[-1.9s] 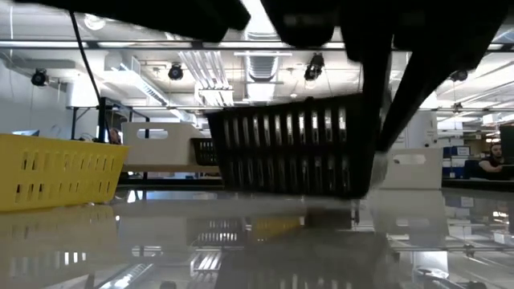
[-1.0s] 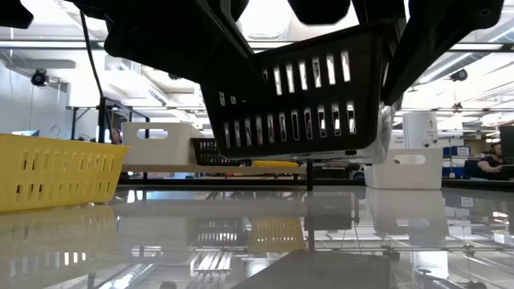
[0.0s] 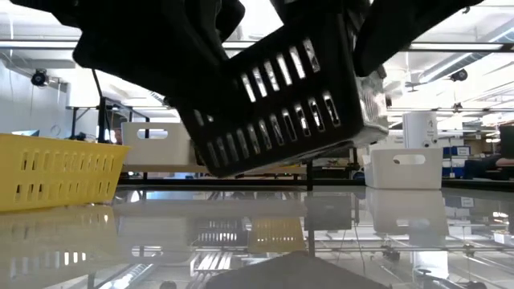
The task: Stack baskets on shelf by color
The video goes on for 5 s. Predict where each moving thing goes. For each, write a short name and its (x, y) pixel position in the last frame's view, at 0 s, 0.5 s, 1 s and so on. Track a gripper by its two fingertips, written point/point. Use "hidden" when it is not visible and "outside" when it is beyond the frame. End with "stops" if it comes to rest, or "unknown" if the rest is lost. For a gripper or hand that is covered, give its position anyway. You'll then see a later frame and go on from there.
black slotted basket: (280, 94) (275, 98) (264, 102) (244, 106) (224, 110) (222, 129) (220, 143) (220, 149) stops
robot's left gripper: (256, 114)/(256, 114) (256, 115)/(256, 115) (243, 122)/(243, 122) (215, 58)/(215, 58) (215, 108)/(215, 108) (211, 128)/(211, 128) (211, 129)/(210, 131) (222, 75)/(223, 76) (179, 9)/(177, 1) (102, 100)/(111, 91) (68, 135)/(87, 136)
robot's right gripper: (340, 72)/(323, 73) outside outside outside outside outside outside outside (472, 70)/(462, 70) (436, 80)/(429, 79) (438, 92)/(432, 91)

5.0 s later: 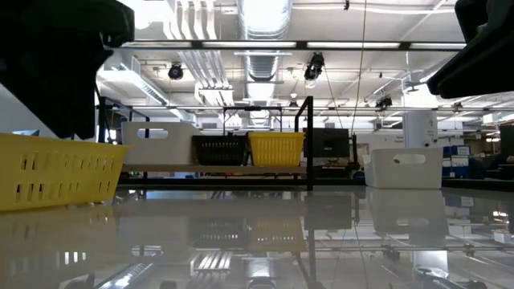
yellow slotted basket: (55, 172) (55, 172) (222, 174) (289, 174) (290, 173) (291, 173) (291, 172) (257, 62) (268, 109) (271, 122) (275, 134)
robot's left gripper: (68, 135)/(87, 136) (78, 162)/(86, 163) (235, 161)/(235, 161) (297, 165)/(305, 166) (230, 31)/(243, 5) (147, 54)/(152, 18) (149, 76)/(155, 43) (149, 97)/(155, 67) (151, 94)/(157, 62) stops
robot's right gripper: (438, 92)/(432, 91) (440, 95)/(434, 93) (487, 23)/(476, 25) (486, 54)/(474, 55) (350, 70)/(328, 79) (291, 146)/(282, 143) (291, 168)/(290, 167) (255, 59)/(255, 59) (266, 98)/(266, 98) (275, 117)/(275, 117) (283, 101)/(283, 100)

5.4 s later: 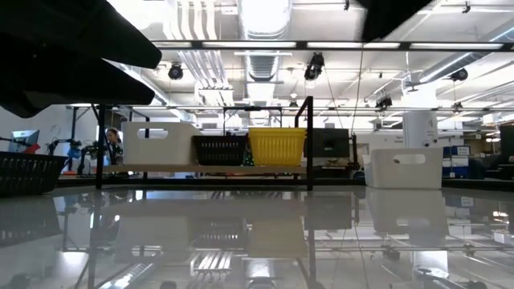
white bin with handles: hidden hidden hidden hidden (486, 144) (345, 123) (292, 140) (271, 157) (271, 157) (271, 157) (240, 108)
robot's left gripper: (151, 94)/(157, 63) (151, 93)/(157, 62) (156, 93)/(165, 63) (164, 95)/(175, 67) (173, 82)/(184, 53) outside outside outside (300, 81)/(321, 64) (291, 155)/(301, 153) (246, 84)/(246, 84)
robot's right gripper: (373, 40)/(363, 43) outside outside outside outside (349, 105)/(349, 105) (257, 108)/(254, 112) (381, 27)/(367, 37) outside outside outside

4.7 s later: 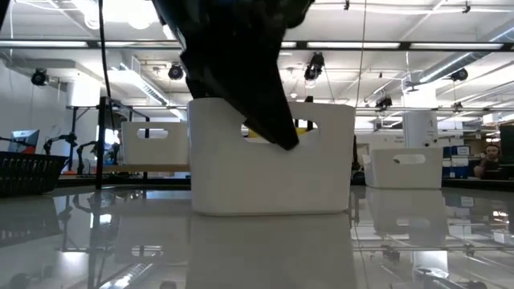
white bin with handles: (271, 157) (220, 75) (173, 77) (161, 63) (164, 64) (158, 102) (156, 117) (156, 126) (157, 128) stops
robot's left gripper: (286, 148)/(287, 148) (219, 28)/(219, 28) (168, 58)/(168, 58) (161, 26)/(161, 26) (159, 53)/(159, 53) (160, 89)/(160, 89) (150, 101)/(150, 101) (157, 83)/(153, 88) (186, 70)/(192, 72) (202, 94)/(207, 96) (177, 88)/(178, 88)

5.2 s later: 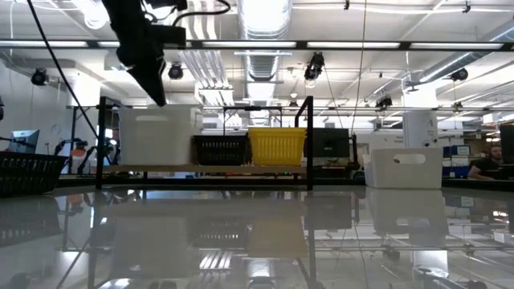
robot's left gripper: (162, 102)/(160, 103) (156, 113)/(156, 113) (169, 89)/(169, 89) (164, 108)/(163, 109) (181, 89)/(180, 86) (150, 134)/(148, 135) (137, 117)/(135, 119) (143, 92)/(143, 94) (190, 57)/(191, 57) (196, 66)/(196, 66) (195, 62)/(195, 62)
robot's right gripper: outside outside outside outside outside outside outside (500, 57)/(491, 61) (360, 126)/(360, 126) (323, 140)/(323, 140) (310, 142)/(310, 142)

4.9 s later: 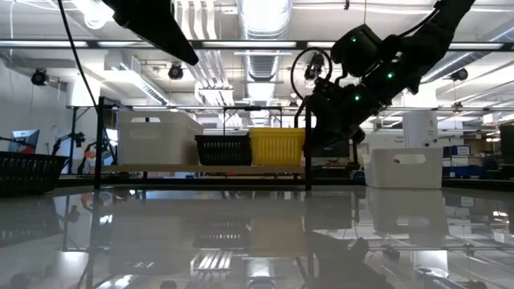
black slotted basket: (19, 173) (19, 173) (19, 173) (19, 173) (19, 173) (54, 147) (112, 102) (171, 73) (221, 106) (221, 119) (222, 132)
robot's left gripper: (195, 62)/(196, 62) (195, 65)/(195, 65) (182, 97)/(181, 97) outside outside outside outside (196, 49)/(196, 49) (238, 95)/(238, 95) (237, 114)/(237, 114) (235, 113)/(235, 114)
robot's right gripper: (307, 144)/(307, 144) (372, 114)/(372, 114) (408, 111)/(408, 110) (401, 127)/(402, 126) (395, 89)/(394, 90) outside/(444, 2) outside outside outside outside outside

